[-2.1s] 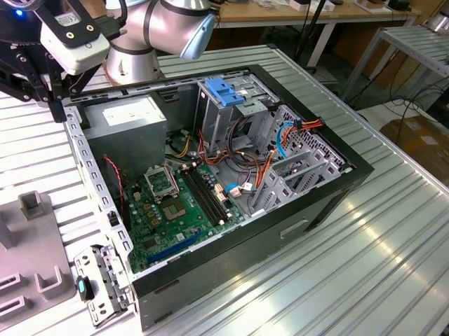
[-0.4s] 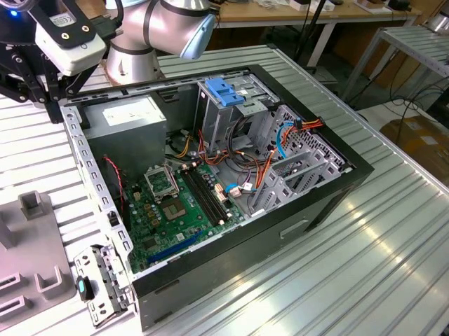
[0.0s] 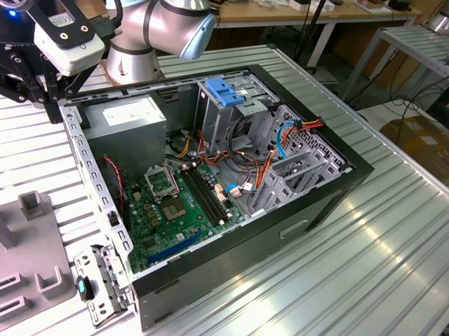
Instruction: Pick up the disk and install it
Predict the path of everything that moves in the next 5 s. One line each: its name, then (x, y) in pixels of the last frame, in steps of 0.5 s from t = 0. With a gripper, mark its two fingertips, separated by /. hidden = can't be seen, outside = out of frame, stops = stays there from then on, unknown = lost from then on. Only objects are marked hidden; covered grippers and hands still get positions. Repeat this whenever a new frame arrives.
gripper: (61, 123)/(61, 123) (60, 123)/(60, 123) (59, 123)/(59, 123) (58, 123)/(57, 123) (57, 124)/(56, 124) (56, 124)/(55, 124) (55, 124)/(54, 124) (53, 125)/(53, 125) (50, 125)/(50, 125) (46, 126)/(46, 126) (45, 126)/(45, 126)

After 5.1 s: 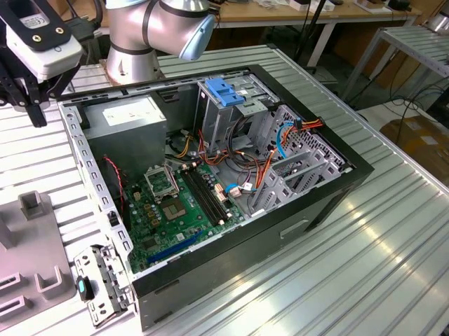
gripper: (45, 126)/(45, 127) (44, 127)/(43, 127) (42, 127)/(42, 127) (41, 127)/(41, 127) (40, 128)/(39, 128) (39, 128)/(38, 128) (37, 128)/(37, 129) (36, 129)/(35, 129) (34, 129)/(33, 129) (32, 130)/(32, 130) (29, 131)/(28, 131)

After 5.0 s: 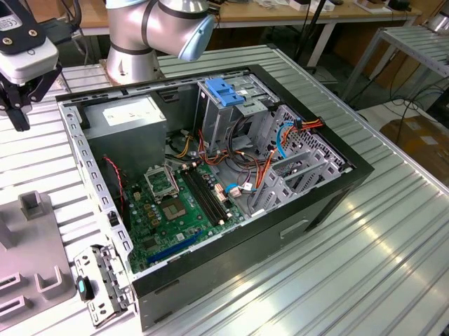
gripper: (29, 131)/(28, 131) (26, 131)/(25, 131) (23, 132)/(22, 132) (20, 133)/(19, 133) (17, 133)/(17, 134) (15, 134)/(15, 134) (12, 135)/(12, 135) (10, 135)/(9, 135) (7, 136)/(7, 136) (4, 137)/(3, 137) (0, 138)/outside

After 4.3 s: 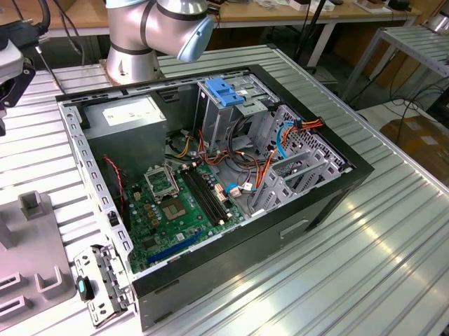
gripper: (5, 137)/(4, 137) (2, 137)/(2, 137) outside outside outside outside outside outside outside outside outside

